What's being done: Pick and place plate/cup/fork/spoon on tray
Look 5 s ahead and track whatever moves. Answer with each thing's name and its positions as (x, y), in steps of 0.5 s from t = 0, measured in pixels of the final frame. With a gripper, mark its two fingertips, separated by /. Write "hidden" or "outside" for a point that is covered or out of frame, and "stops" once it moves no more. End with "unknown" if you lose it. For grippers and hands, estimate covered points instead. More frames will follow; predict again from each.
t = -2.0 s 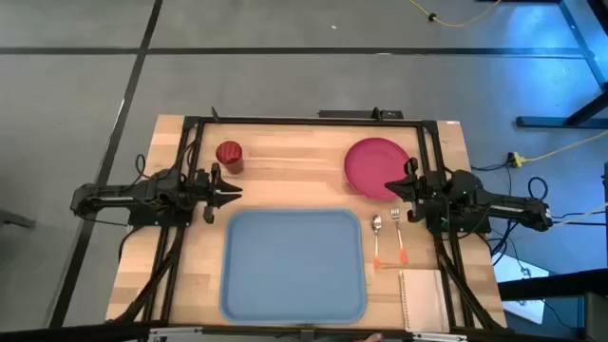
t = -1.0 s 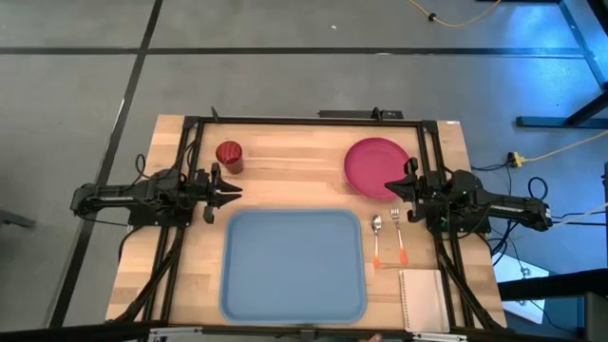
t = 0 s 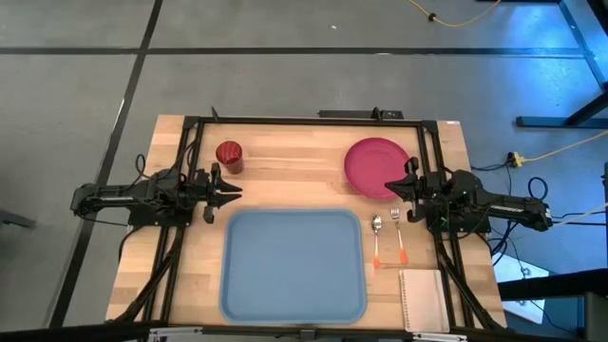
pink plate: (377, 168) (377, 168) (377, 168) (377, 168) (377, 168) (377, 168) (377, 168) (377, 168) (377, 168) (369, 166) (356, 163)
robot's right gripper: (385, 185)/(385, 185) (386, 183)/(386, 182) (382, 171)/(382, 171) (375, 185)/(375, 185) (378, 181)/(378, 181) (393, 167)/(393, 167) (390, 188)/(390, 188) (363, 200)/(364, 195) (360, 194)/(363, 187) (357, 198)/(361, 191) (359, 192)/(359, 191)

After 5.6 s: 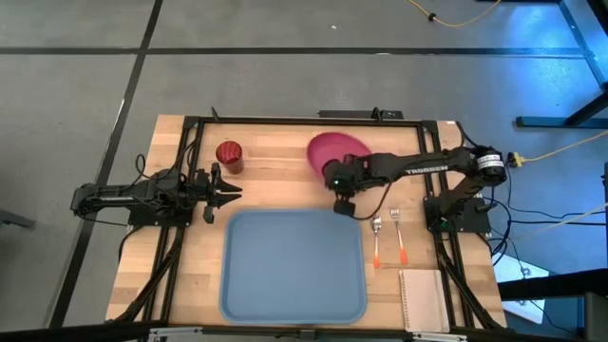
pink plate: (340, 160) (312, 210) (302, 247) (305, 257) (306, 261) (304, 263) (303, 264) (301, 265) (293, 268) stops
robot's right gripper: (336, 190)/(336, 190) (323, 246)/(323, 246) (319, 285)/(319, 285) (321, 297)/(318, 290) (329, 240)/(329, 233) (358, 241)/(358, 239) (348, 248)/(348, 248) (341, 252)/(341, 252) (332, 257)/(332, 257) (350, 175)/(350, 175) (395, 163)/(395, 163)

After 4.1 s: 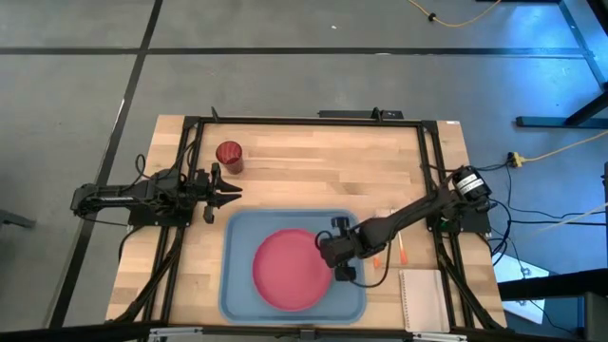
robot's left gripper: (242, 191)/(242, 196) (242, 191)/(242, 195) (242, 191)/(242, 196) (234, 172)/(234, 177) (232, 153)/(232, 156) (232, 151)/(233, 154) (209, 126)/(209, 127) (226, 139)/(228, 141) (244, 141)/(246, 144) (239, 132)/(242, 134) (241, 142)/(246, 145)
robot's right gripper: (330, 248)/(330, 248) (353, 173)/(353, 173) (398, 162)/(398, 162) (403, 163)/(404, 163) (402, 162)/(402, 162) (402, 163)/(402, 163) (399, 170)/(400, 170) (400, 166)/(400, 166) (396, 168)/(396, 167) (394, 171)/(394, 171) (396, 173)/(396, 173)

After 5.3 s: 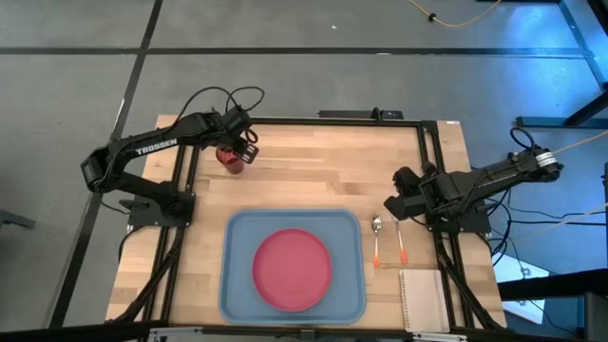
red translucent cup: (230, 157) (230, 157) (230, 157) (231, 157) (231, 156) (234, 171) (238, 193) (241, 213) (242, 221) stops
robot's left gripper: (239, 143)/(244, 146) (239, 149)/(244, 152) (239, 152)/(243, 155) (240, 157)/(245, 160) (241, 156)/(242, 157) (246, 168)/(246, 168) (248, 206)/(248, 206) (253, 231)/(253, 231) (255, 227)/(256, 227) stops

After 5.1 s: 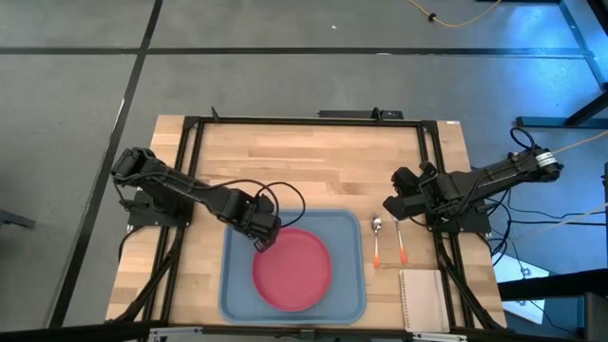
robot's left gripper: (256, 225)/(259, 228) (255, 224)/(257, 227) (270, 192)/(271, 197) (261, 135)/(262, 139) (243, 155)/(245, 158) (240, 174)/(241, 178) (239, 188)/(239, 193) stops
robot's right gripper: (396, 181)/(396, 181) (396, 181)/(396, 181) (395, 181)/(396, 181) (390, 181)/(390, 181) (390, 178)/(390, 177) (390, 176)/(390, 175) (390, 176)/(391, 175) (390, 176)/(390, 175) (389, 176)/(390, 176) (389, 199)/(389, 199) (400, 225)/(401, 225)

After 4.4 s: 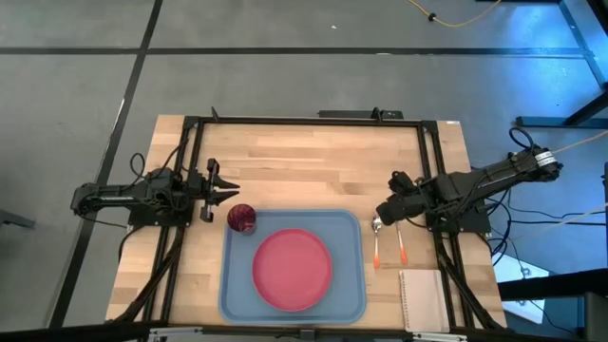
robot's right gripper: (388, 201)/(388, 200) (397, 223)/(397, 223) (402, 232)/(402, 232) (407, 226)/(408, 226) (406, 226)/(406, 226) (395, 219)/(396, 219) (394, 227)/(397, 226) (396, 235)/(404, 234) stops

